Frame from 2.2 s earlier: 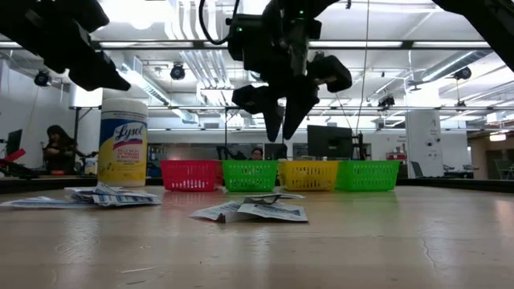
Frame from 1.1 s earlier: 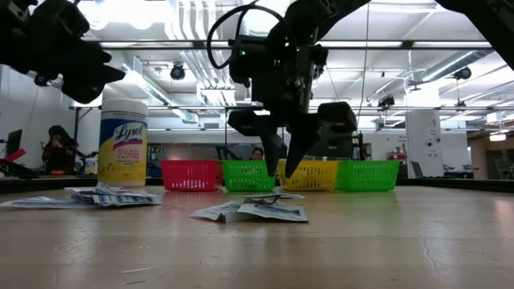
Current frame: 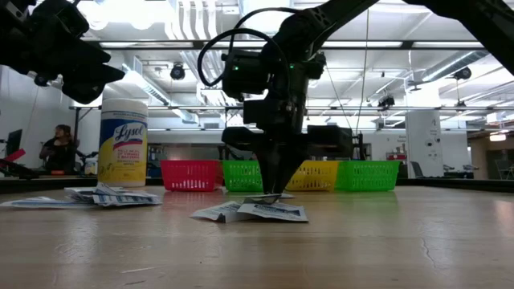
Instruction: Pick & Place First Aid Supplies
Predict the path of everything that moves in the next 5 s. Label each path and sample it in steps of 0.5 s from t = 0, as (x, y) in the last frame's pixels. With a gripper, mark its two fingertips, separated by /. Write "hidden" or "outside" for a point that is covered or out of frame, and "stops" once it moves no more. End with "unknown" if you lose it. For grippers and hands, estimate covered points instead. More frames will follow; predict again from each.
small white packet: (278, 196) (257, 176) (259, 107) (275, 86) (288, 112) (301, 150) (302, 160) (302, 164) (302, 162) hidden hidden
robot's right gripper: (279, 207)/(273, 206) (250, 175)/(250, 175) (256, 107)/(256, 107) (272, 79)/(272, 79) (288, 100)/(288, 100) (295, 149)/(295, 149) (294, 163)/(294, 163) (295, 163)/(292, 163) (293, 146)/(290, 147) (300, 168)/(300, 168) (302, 171)/(302, 171)

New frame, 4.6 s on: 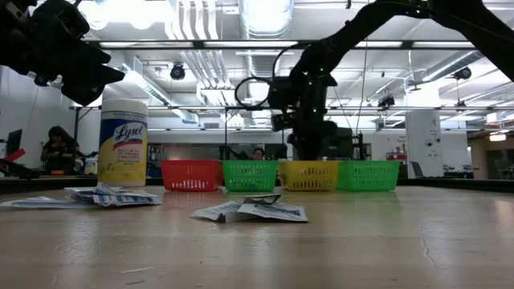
robot's left gripper: (120, 88)/(108, 74) (120, 88)/(108, 74) (120, 88)/(108, 74) (119, 87)/(107, 74) (119, 89)/(107, 75) (96, 84)/(75, 66) (92, 82)/(69, 63) (89, 81)/(64, 61) stops
robot's right gripper: (303, 173)/(303, 173) (300, 167)/(300, 167) (296, 113)/(296, 113) (313, 43)/(313, 43) (288, 40)/(288, 40) (260, 105)/(255, 110) (281, 163)/(267, 171) (284, 177)/(272, 180) (279, 185)/(268, 185) (276, 187)/(266, 186) (276, 188)/(266, 187)

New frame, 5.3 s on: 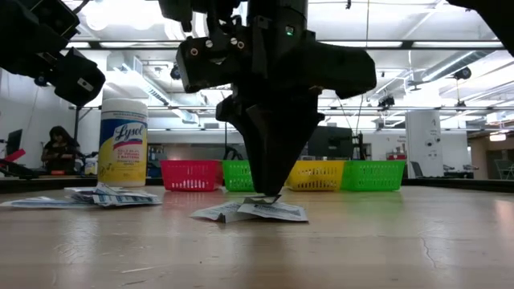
robot's right gripper: (275, 190)/(266, 188) (282, 202)/(273, 199) (279, 203)/(275, 202) (271, 190)/(266, 188) (258, 166)/(247, 165) (281, 167)/(266, 168) (274, 195)/(264, 191) (271, 195)/(264, 191) (267, 192)/(261, 187) (264, 189)/(259, 184) (260, 183)/(256, 179)

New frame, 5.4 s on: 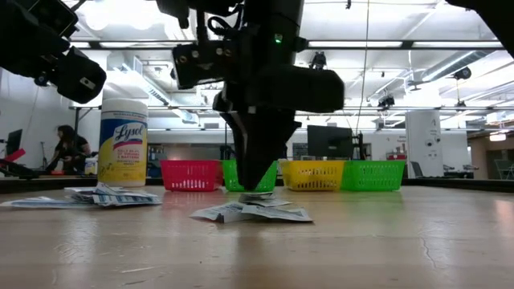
creased white first aid packet: (257, 197) (257, 197) (257, 197) (259, 197) (259, 196) (258, 195) (262, 194) (263, 185) (263, 192) stops
robot's right gripper: (253, 185)/(248, 181) (246, 188)/(243, 184) (251, 193)/(248, 187) (257, 199)/(254, 192) (252, 190)/(250, 185) (251, 189)/(249, 183) (256, 191)/(256, 189) (260, 168)/(260, 168) (252, 79)/(252, 79) (264, 81)/(264, 82) (271, 117)/(261, 123)

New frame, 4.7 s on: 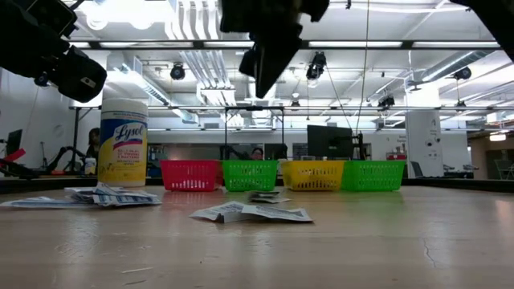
creased white first aid packet: (263, 195) (263, 195) (263, 195) (263, 195) (264, 195) (266, 197) (261, 197) (257, 197) (256, 197) (247, 171) (251, 186)
robot's left gripper: (91, 81)/(65, 64) (91, 80)/(66, 63) (91, 80)/(67, 60) (97, 82)/(76, 64) stops
robot's right gripper: (265, 89)/(262, 92) (267, 142)/(254, 146) (260, 178)/(247, 181) (261, 186)/(250, 191) (263, 190)/(251, 195) (264, 197)/(250, 200) (264, 220)/(255, 218) (255, 218)/(254, 218) (251, 206)/(251, 206) (240, 164)/(240, 164) (243, 185)/(243, 185)

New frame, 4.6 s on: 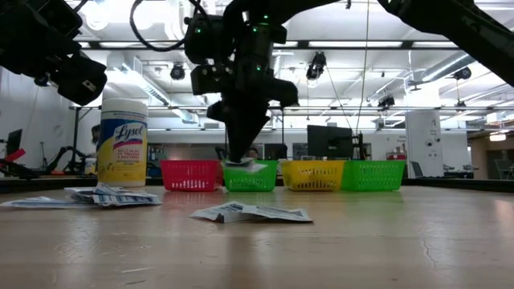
creased white first aid packet: (244, 165) (252, 191) (258, 196) (264, 195) (270, 194) (271, 194) (271, 195) (269, 196) (266, 195) (264, 194) (270, 194)
robot's right gripper: (237, 159)/(237, 159) (245, 190)/(245, 190) (258, 192)/(251, 194) (278, 182)/(268, 185) (275, 184)/(265, 187) (272, 189)/(263, 189) (275, 186)/(265, 186) (274, 195)/(266, 194) (268, 194)/(262, 192) (268, 203)/(266, 201) (268, 203)/(268, 203)

